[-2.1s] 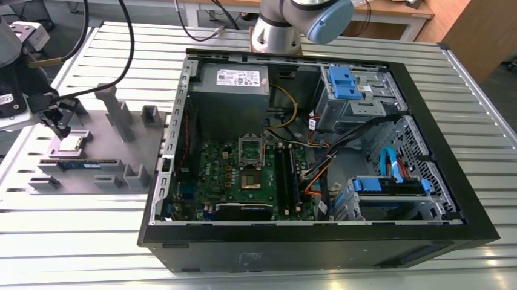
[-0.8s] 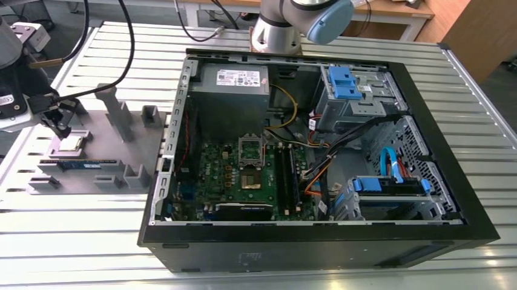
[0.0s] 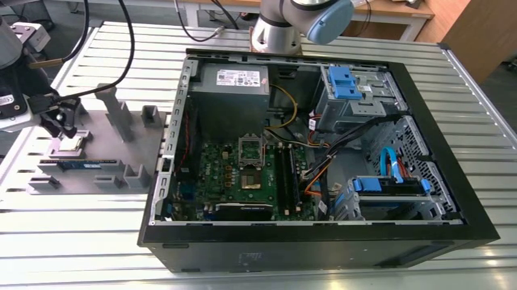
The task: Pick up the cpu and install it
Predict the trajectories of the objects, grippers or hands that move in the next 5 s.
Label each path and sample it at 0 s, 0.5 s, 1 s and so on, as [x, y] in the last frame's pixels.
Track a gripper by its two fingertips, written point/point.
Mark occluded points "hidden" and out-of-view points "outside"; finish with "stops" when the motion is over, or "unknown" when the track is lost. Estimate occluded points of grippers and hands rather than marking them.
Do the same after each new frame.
gripper: [79, 141]/[66, 141] [83, 141]/[61, 140] [84, 141]/[59, 140] [86, 143]/[60, 141] [87, 145]/[62, 144] stops

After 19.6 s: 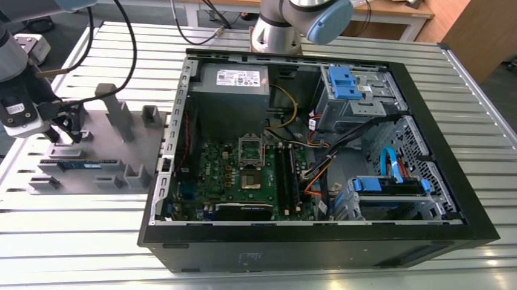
silver CPU chip: [65, 138] [64, 137] [63, 135] [61, 133] [59, 130] [56, 127] [53, 123] [49, 119] [46, 116] [43, 112] [41, 109]
gripper: [84, 145]/[65, 146] [83, 145]/[64, 145] [82, 143]/[62, 143] [80, 141]/[60, 141] [78, 139]/[58, 139] [76, 135]/[55, 135] [72, 132]/[52, 132] [69, 127]/[47, 127] [65, 122]/[43, 122] [62, 118]/[39, 118] [60, 117]/[38, 117]

